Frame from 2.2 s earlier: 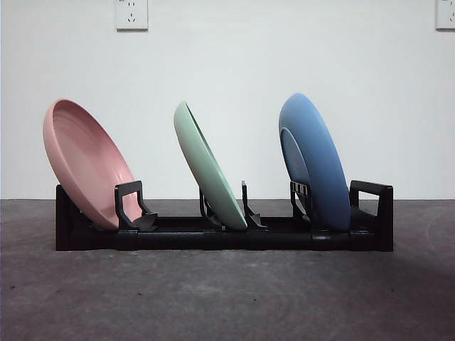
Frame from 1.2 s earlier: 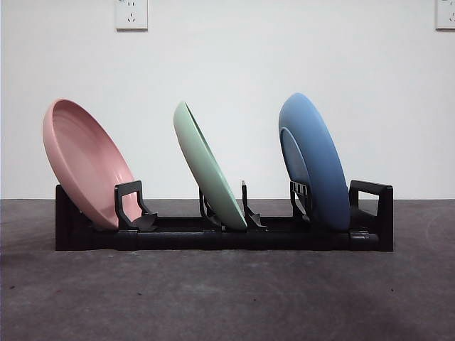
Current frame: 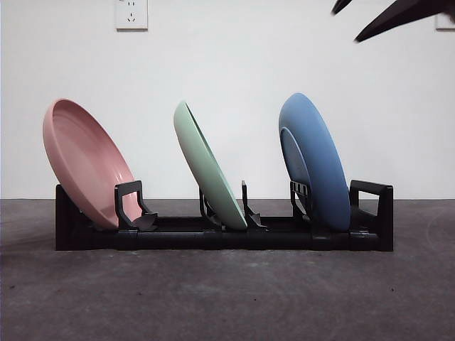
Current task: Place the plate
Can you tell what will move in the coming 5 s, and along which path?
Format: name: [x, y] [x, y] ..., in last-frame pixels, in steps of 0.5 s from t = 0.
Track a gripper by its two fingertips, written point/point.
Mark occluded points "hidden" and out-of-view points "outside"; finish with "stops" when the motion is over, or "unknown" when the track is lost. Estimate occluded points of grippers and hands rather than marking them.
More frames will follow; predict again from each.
blue plate: [315, 162] [315, 162] [314, 144] [325, 84] [361, 35] [342, 93] [248, 218] [219, 275] [226, 286] stops
left gripper: outside outside outside outside outside outside outside outside outside [2, 50]/[55, 38] [35, 102]/[74, 105]
right gripper: [333, 14]/[355, 40] [296, 85]/[315, 98] [288, 86]/[303, 84] [287, 54]/[302, 51] outside outside [247, 229]/[253, 204] [220, 276]/[224, 253] [202, 55]/[240, 63] [373, 9]/[415, 32] [394, 9]/[436, 32]

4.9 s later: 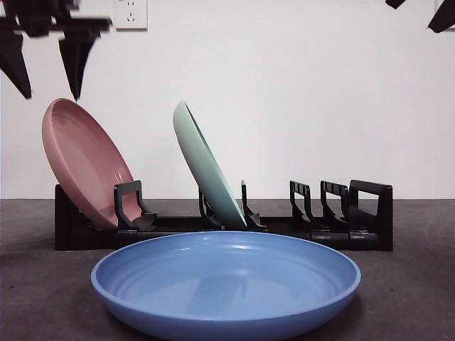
blue plate: [226, 286] [226, 286] [226, 286] [226, 286] [226, 286] [226, 286] [226, 286] [223, 284] [208, 277] [212, 288] [213, 288]
pink plate: [92, 164] [91, 163] [73, 118] [60, 74] [44, 77] [52, 179] [145, 209] [222, 258] [199, 258] [215, 269] [216, 269]
left gripper: [29, 98]/[77, 99] [49, 112]/[68, 119] [27, 62]/[42, 76] [1, 24]/[13, 35] outside outside [28, 188]/[56, 185] [98, 239]/[133, 241] [62, 244]/[139, 227] [8, 152]/[78, 126] outside
right gripper: [391, 6]/[433, 31] [402, 14]/[444, 35] [408, 19]/[451, 35] [418, 25]/[454, 39] [422, 28]/[454, 43] [422, 28]/[454, 43] [422, 28]/[454, 43] [422, 28]/[454, 43] [421, 27]/[454, 42] [418, 25]/[454, 40] [285, 9]/[327, 38]

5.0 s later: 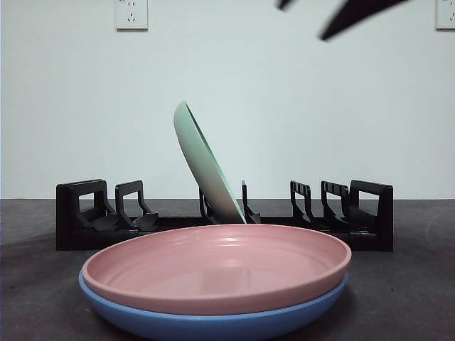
green plate: [209, 166] [209, 166] [209, 166] [208, 154] [202, 73] [230, 6] [281, 30] [254, 116] [217, 231] [214, 258] [214, 258]
right gripper: [279, 9]/[321, 38] [172, 55]/[205, 82] [171, 108]/[195, 122] [174, 97]/[186, 96] outside outside outside [234, 86]/[245, 65] [199, 240]/[208, 216] [178, 269]/[199, 249] [277, 87]/[308, 77]

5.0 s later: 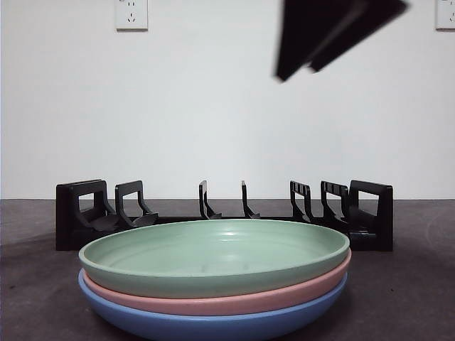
right gripper: [281, 79]/[313, 70] [431, 70]/[454, 64] outside outside outside outside outside outside outside outside outside

